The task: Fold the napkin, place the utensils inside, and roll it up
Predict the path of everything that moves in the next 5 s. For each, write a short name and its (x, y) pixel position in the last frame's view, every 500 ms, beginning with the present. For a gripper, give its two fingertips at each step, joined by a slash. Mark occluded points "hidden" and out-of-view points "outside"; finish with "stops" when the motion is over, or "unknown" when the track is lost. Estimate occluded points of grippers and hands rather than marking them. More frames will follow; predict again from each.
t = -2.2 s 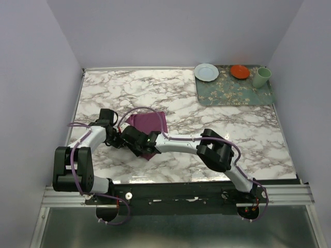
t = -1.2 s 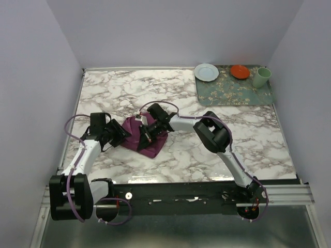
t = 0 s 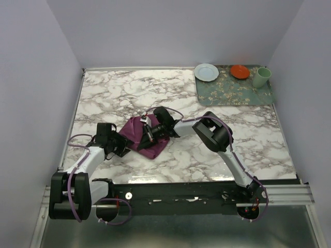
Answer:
robot's left gripper: (129, 149)/(133, 142) (131, 145)/(132, 142) (132, 145)/(133, 143) (133, 145)/(133, 145) (133, 145)/(133, 145) (133, 145)/(133, 145) (123, 143)/(131, 135) (122, 143)/(129, 137) (131, 132)/(131, 132) (127, 135)/(127, 135) (125, 129)/(125, 129)

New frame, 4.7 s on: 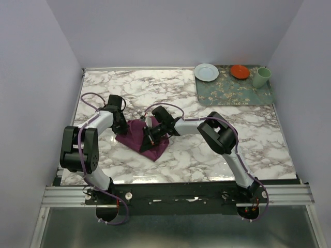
robot's left gripper: (125, 133)/(125, 133) (124, 130)/(124, 130) (119, 129)/(122, 129) (126, 150)/(132, 146) (130, 151)/(136, 144) (131, 145)/(136, 140) (132, 143)/(135, 140) (132, 143)/(136, 139) (132, 142)/(137, 137) (133, 142)/(138, 137) (134, 139)/(137, 137)

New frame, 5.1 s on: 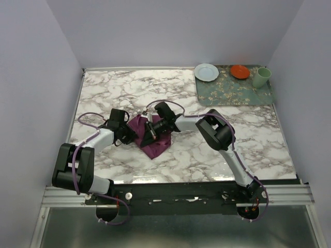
robot's left gripper: (134, 139)/(137, 137) (134, 141)/(136, 138) (134, 142)/(136, 140) (134, 143)/(136, 140) (134, 143)/(136, 141) (135, 144)/(136, 142) (134, 144)/(135, 142) (124, 142)/(134, 134) (128, 148)/(136, 139) (133, 145)/(138, 140) (134, 143)/(137, 140)
robot's right gripper: (142, 146)/(142, 146) (144, 143)/(150, 140) (140, 151)/(146, 145) (141, 150)/(147, 144) (140, 151)/(145, 146) (140, 150)/(142, 148) stops

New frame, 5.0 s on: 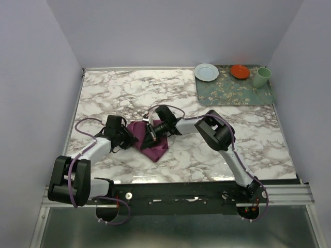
robot's right gripper: (142, 149)/(142, 149) (144, 147)/(150, 144) (142, 155)/(149, 149) (147, 151)/(147, 151) (144, 144)/(144, 144) (144, 144)/(144, 144) (146, 145)/(146, 145) (146, 144)/(148, 143) stops

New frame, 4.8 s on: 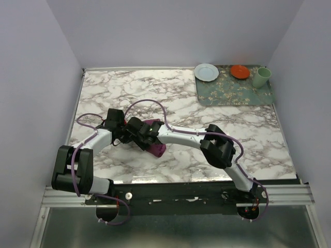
robot's left gripper: (136, 137)/(136, 137) (134, 137)/(135, 136) (127, 141)/(136, 134) (130, 140)/(139, 133) (134, 138)/(137, 135) (135, 138)/(136, 136) (135, 139)/(137, 137) (136, 139)/(137, 137) (134, 138)/(136, 137) (128, 141)/(137, 132) (133, 138)/(140, 132)
robot's right gripper: (143, 146)/(147, 141) (142, 145)/(143, 144) (145, 142)/(145, 142) (146, 144)/(147, 144) (146, 143)/(146, 143) (147, 140)/(152, 138) (137, 148)/(145, 142) (141, 148)/(147, 142) (143, 146)/(145, 144) (145, 141)/(146, 141) (147, 147)/(147, 147)

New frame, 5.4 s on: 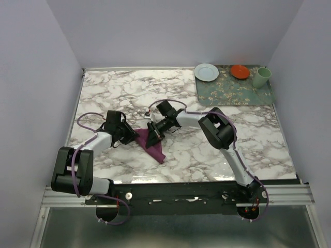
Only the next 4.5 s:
robot's right gripper: (147, 147)/(148, 147) (147, 141)/(154, 138) (144, 148)/(151, 141) (146, 148)/(150, 144) (147, 145)/(148, 145) (148, 141)/(149, 141) (148, 143)/(148, 143) (147, 135)/(154, 133) (141, 145)/(148, 140) (143, 146)/(149, 142)

